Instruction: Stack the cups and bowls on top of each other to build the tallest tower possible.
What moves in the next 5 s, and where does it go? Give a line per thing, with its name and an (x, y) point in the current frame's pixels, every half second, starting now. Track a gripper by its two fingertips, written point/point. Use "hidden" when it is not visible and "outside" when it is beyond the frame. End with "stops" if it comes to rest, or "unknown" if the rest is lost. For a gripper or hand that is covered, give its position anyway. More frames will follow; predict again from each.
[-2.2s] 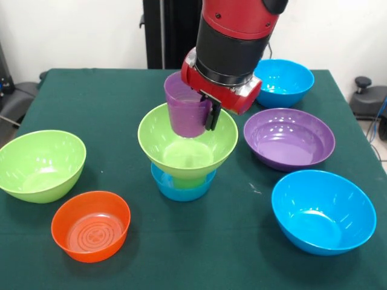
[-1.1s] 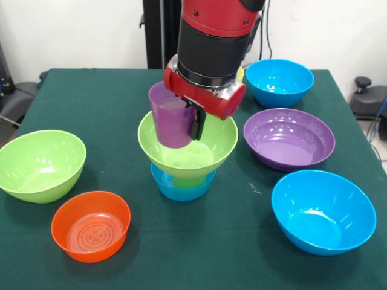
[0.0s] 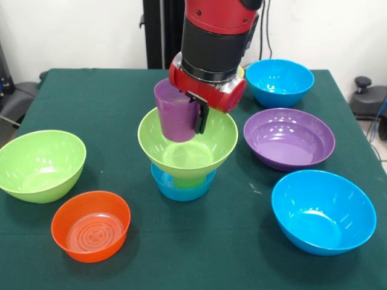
purple cup: (177, 109) (180, 116) (182, 121) (183, 125) (182, 124) (183, 124) (184, 124) (186, 134) stops
gripper: (195, 133)/(195, 133) (197, 139)/(197, 139) (199, 144)/(199, 144) (199, 148)/(199, 148) (199, 147)/(199, 147) (200, 147)/(200, 147) (201, 147)/(201, 147) (211, 152)/(192, 142) (212, 153)/(192, 141) (215, 152)/(194, 140) (220, 142)/(197, 130)

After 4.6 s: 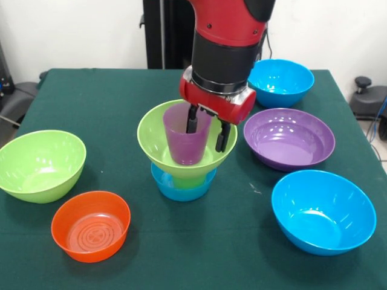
gripper: (216, 151)/(195, 140) (220, 140)/(197, 128) (224, 123)/(200, 111) (261, 94)/(235, 83) (308, 67)/(279, 57) (302, 54)/(273, 44) (276, 60)/(252, 48) (270, 57)/(251, 45) (280, 64)/(262, 51) (273, 92)/(255, 80) (269, 100)/(252, 88)

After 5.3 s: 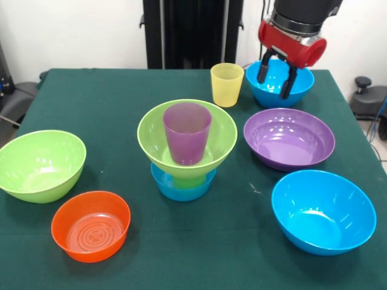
gripper: (278, 99)/(261, 86) (298, 92)/(282, 80) (300, 94)/(284, 82) (289, 99)/(274, 86) (281, 96)/(268, 84) (279, 94)/(266, 81) (274, 103)/(261, 92) (277, 107)/(264, 95) (286, 104)/(273, 93) (291, 99)/(278, 88) (293, 100)/(279, 88)

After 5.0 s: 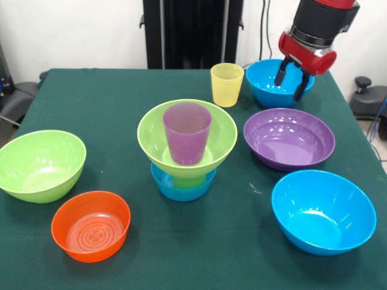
gripper: (293, 100)/(279, 88) (291, 104)/(278, 93) (284, 112)/(272, 101) (284, 113)/(272, 102) (299, 95)/(286, 84) (307, 82)/(293, 72) (302, 82)/(289, 72) (303, 81)/(291, 71) (325, 80)/(312, 71) (338, 81)/(324, 72) (337, 78)/(323, 70)

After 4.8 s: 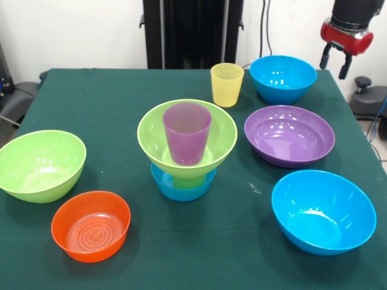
gripper: (339, 79)/(325, 71) (327, 71)/(313, 63) (308, 62)/(294, 52) (301, 70)/(288, 60) (310, 91)/(296, 82) (317, 94)/(302, 85) (325, 88)/(309, 80) (327, 85)/(311, 78) (302, 88)/(288, 79) (290, 89)/(276, 80) (286, 88)/(273, 79)

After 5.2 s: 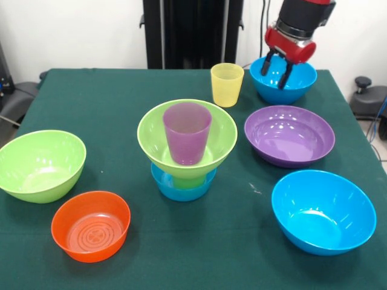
blue bowl: (283, 80) (283, 80) (283, 80) (283, 80) (279, 78) (275, 76) (279, 77) (278, 81) (250, 71) (244, 70) (244, 71)
yellow cup: (227, 85) (227, 85) (227, 85) (227, 85) (227, 85) (227, 85) (227, 85) (227, 85) (186, 106) (145, 140) (134, 142)
gripper: (278, 88)/(266, 78) (269, 89)/(257, 79) (274, 91)/(262, 81) (280, 95)/(270, 85) (266, 108)/(260, 98) (261, 112)/(256, 102) (267, 106)/(262, 96) (258, 97)/(253, 87) (249, 87)/(249, 87) (246, 81)/(246, 81) (246, 80)/(246, 80)

